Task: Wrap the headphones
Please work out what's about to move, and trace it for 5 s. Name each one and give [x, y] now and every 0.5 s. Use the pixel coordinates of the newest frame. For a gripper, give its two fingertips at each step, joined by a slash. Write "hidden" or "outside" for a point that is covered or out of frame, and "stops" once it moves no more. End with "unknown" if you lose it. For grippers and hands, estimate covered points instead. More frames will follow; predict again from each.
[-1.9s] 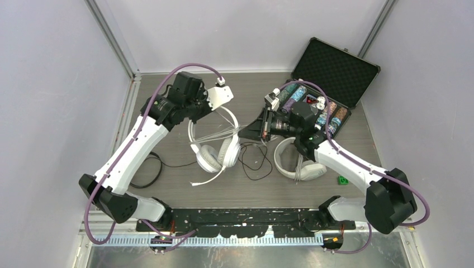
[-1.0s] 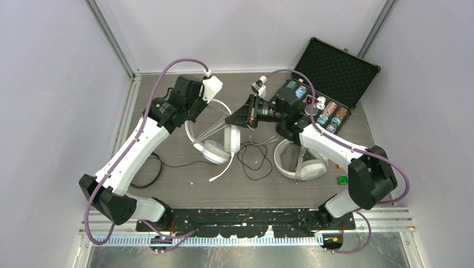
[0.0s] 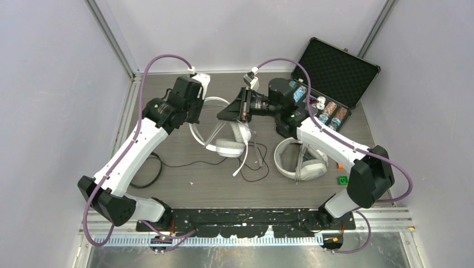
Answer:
white headset with microphone: [221, 131] [219, 117] [216, 104] [215, 95] [216, 89] [214, 83] [211, 77] [212, 75] [213, 74] [216, 70] [223, 72]
robot's left gripper: [193, 113]/[194, 113] [189, 110]/[190, 110] [182, 102]/[182, 102] [182, 99]/[182, 98] [183, 96]/[184, 96] [181, 100]/[182, 99] [180, 95]/[181, 94] [181, 97]/[182, 96] [183, 95]/[184, 94] [187, 88]/[188, 87] [195, 91]/[196, 90]
robot's right gripper: [217, 117]/[218, 118] [215, 117]/[216, 118] [207, 125]/[208, 126] [206, 132]/[207, 132] [208, 128]/[210, 128] [214, 132]/[216, 130] [216, 138]/[220, 136] [216, 139]/[221, 136] [222, 146]/[231, 141] [239, 147]/[251, 149] [246, 132]/[248, 143]

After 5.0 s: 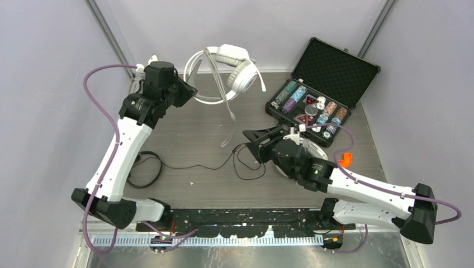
white headset with microphone: [222, 73] [226, 72] [228, 70] [230, 70] [232, 70] [235, 71] [239, 72] [240, 74] [243, 80] [248, 98] [243, 109]
robot's left gripper: [194, 91]/[195, 90] [198, 89]/[198, 89] [200, 89]/[200, 88] [201, 86]/[202, 85] [201, 86]/[201, 86] [207, 81]/[207, 80] [210, 79]/[211, 79] [212, 79]/[212, 78] [212, 80]/[213, 80] [218, 100]/[218, 100] [216, 111]/[216, 111]
robot's right gripper: [244, 132]/[247, 143] [253, 124]/[252, 137] [239, 125]/[238, 138] [231, 127]/[231, 134] [230, 126]/[230, 135] [233, 126]/[232, 139] [236, 132]/[236, 146] [232, 130]/[231, 142] [231, 132]/[231, 139] [251, 111]/[251, 112] [251, 107]/[251, 108]

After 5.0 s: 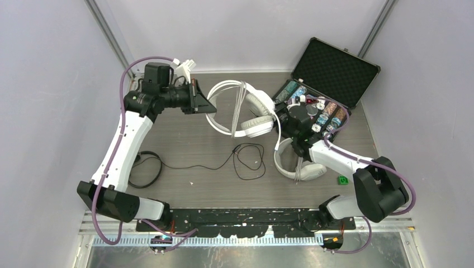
white headset with microphone: [243, 109] [242, 107] [245, 114] [247, 106] [247, 98] [247, 101] [246, 113] [241, 124] [234, 128] [226, 133] [219, 132]
robot's left gripper: [216, 110]/[216, 110] [218, 113]/[218, 113] [223, 115]/[223, 115] [224, 109]/[225, 109] [222, 104]/[222, 104] [221, 106]/[221, 106] [221, 113]/[222, 113] [215, 115]/[215, 115] [210, 113]/[211, 114] [204, 114]/[205, 114] [197, 120]/[198, 121]
robot's right gripper: [251, 108]/[251, 109] [241, 99]/[241, 99] [236, 105]/[236, 105] [240, 106]/[240, 106] [245, 101]/[245, 101] [249, 98]/[249, 98] [242, 93]/[242, 93] [241, 102]/[241, 102] [245, 105]/[245, 105] [241, 112]/[241, 112] [230, 124]/[231, 124]

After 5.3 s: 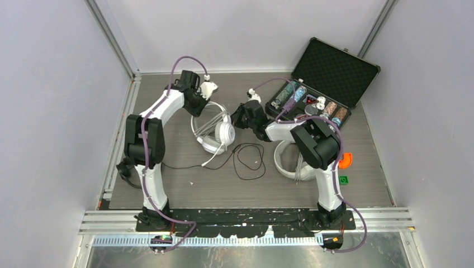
robot's left gripper: [196, 113]/[198, 115] [189, 104]/[201, 113] [182, 86]/[203, 91] [170, 123]/[193, 124] [178, 130]/[198, 132] [175, 124]/[195, 123] [138, 138]/[160, 129] [135, 163]/[148, 146] [150, 163]/[160, 148] [162, 153]/[163, 153] [166, 129]/[166, 129]
robot's right gripper: [229, 119]/[230, 119] [232, 113]/[236, 115] [232, 102]/[247, 106] [245, 98]/[263, 104] [260, 115]/[282, 120] [273, 127]/[296, 130] [258, 142]/[275, 144] [254, 143]/[268, 147] [250, 141]/[263, 146] [251, 138]/[263, 142] [250, 126]/[262, 127]

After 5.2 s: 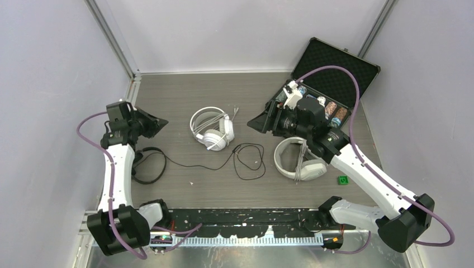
black wired headphones: [146, 165] [146, 165] [146, 165] [146, 165] [147, 164] [149, 163] [147, 154] [144, 141] [155, 133] [166, 126] [182, 125]
robot's left gripper: [166, 122]/[166, 122] [170, 106]/[170, 106] [173, 89]/[173, 89] [159, 109]/[162, 100] [157, 158]/[166, 147] [163, 157]/[169, 150] [163, 143]/[163, 142] [155, 123]/[155, 122] [167, 109]/[167, 108] [173, 106]/[173, 106] [175, 104]/[175, 103]
robot's right gripper: [249, 123]/[260, 125] [235, 121]/[247, 118] [222, 114]/[235, 109] [219, 121]/[232, 117] [231, 129]/[242, 126] [233, 130]/[244, 125] [231, 134]/[243, 130] [227, 130]/[240, 127] [204, 134]/[218, 127] [181, 140]/[193, 132] [177, 136]/[186, 130]

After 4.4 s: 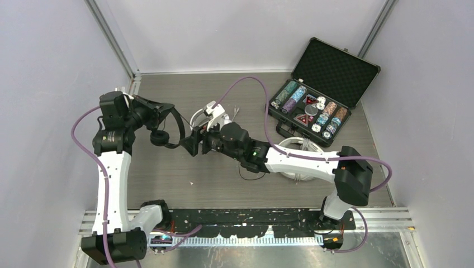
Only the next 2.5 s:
black wired headphones: [164, 126] [180, 125] [196, 124] [212, 123] [227, 122] [236, 121]
robot's left gripper: [172, 106]/[173, 106] [175, 104]/[175, 103] [175, 105]/[175, 102] [173, 102]/[180, 93] [178, 96]/[189, 97] [187, 98]/[196, 102]
robot's right gripper: [181, 141]/[193, 132] [178, 136]/[186, 130] [180, 131]/[185, 128] [205, 128]/[210, 125] [238, 126]/[243, 122] [256, 133]/[260, 129]

